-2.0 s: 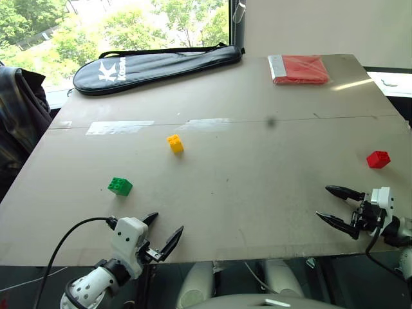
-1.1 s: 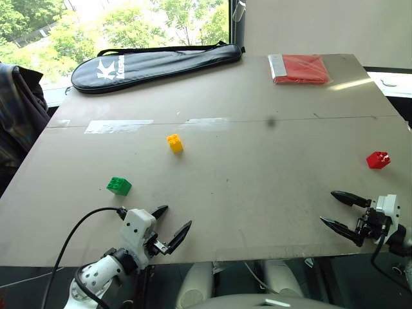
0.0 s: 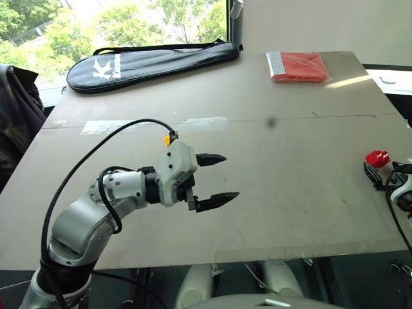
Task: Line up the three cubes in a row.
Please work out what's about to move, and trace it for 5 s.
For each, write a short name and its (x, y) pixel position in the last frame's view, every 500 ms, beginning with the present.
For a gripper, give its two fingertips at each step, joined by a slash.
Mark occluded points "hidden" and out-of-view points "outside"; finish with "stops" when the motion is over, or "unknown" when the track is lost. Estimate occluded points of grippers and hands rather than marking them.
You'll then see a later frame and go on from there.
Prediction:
red cube: (377, 159) (373, 158) (302, 180) (292, 178) (288, 177) (288, 176) (288, 176) (288, 176) (288, 176) (292, 176) (292, 176)
left gripper: (227, 159)/(239, 192) (229, 160)/(242, 196) (227, 168)/(235, 205) (222, 173)/(229, 212) (220, 175)/(227, 214) (220, 177)/(228, 216) (223, 177)/(230, 216) (212, 173)/(224, 206) (182, 164)/(207, 182) (114, 193)/(148, 194) (106, 189)/(139, 189)
right gripper: (392, 162)/(363, 162) (378, 158)/(362, 160) (303, 175)/(297, 191) (293, 171)/(288, 188) (289, 169)/(284, 186) (286, 164)/(285, 187) (288, 159)/(290, 186) (297, 155)/(298, 183) (310, 154)/(307, 183) (328, 169)/(329, 203) (335, 165)/(335, 200)

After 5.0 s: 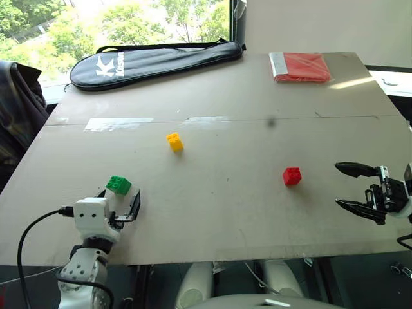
green cube: (118, 185) (118, 185) (114, 183) (135, 176) (211, 171) (253, 173) (266, 175) (266, 178) stops
left gripper: (106, 189)/(139, 189) (100, 185)/(133, 185) (106, 183)/(126, 180) (128, 174)/(146, 175) (210, 166)/(218, 178) (253, 166)/(258, 181) (266, 168)/(271, 183) (266, 171)/(272, 186) (268, 169)/(272, 192) (241, 147)/(247, 172) (180, 130)/(201, 141)
right gripper: (335, 165)/(335, 200) (329, 159)/(331, 196) (328, 159)/(330, 196) (329, 162)/(331, 199) (335, 172)/(332, 206) (339, 177)/(330, 209) (340, 177)/(329, 208) (338, 178)/(327, 207) (339, 179)/(328, 208) (331, 168)/(323, 201) (320, 153)/(311, 184)

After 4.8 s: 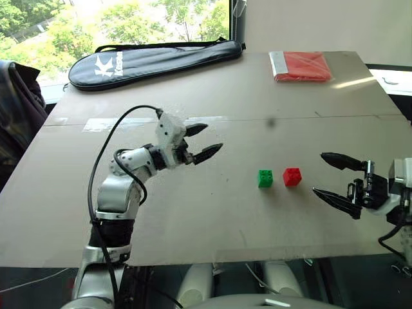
yellow cube: hidden (180, 140) (182, 140) (183, 140) (183, 139) (209, 162) (232, 178) stops
left gripper: (208, 125)/(223, 144) (139, 136)/(167, 137) (161, 138)/(188, 139) (175, 139)/(197, 139) (177, 137)/(192, 137) (206, 157)/(217, 165) (231, 171)/(237, 186) (237, 168)/(240, 187) (238, 162)/(241, 187) (238, 163)/(241, 189) (219, 167)/(225, 195)
right gripper: (321, 154)/(312, 188) (319, 150)/(309, 179) (324, 156)/(314, 185) (328, 160)/(318, 189) (330, 160)/(319, 189) (331, 165)/(322, 195) (331, 173)/(323, 203) (331, 177)/(323, 207) (332, 178)/(324, 208) (332, 179)/(323, 210) (332, 181)/(323, 211)

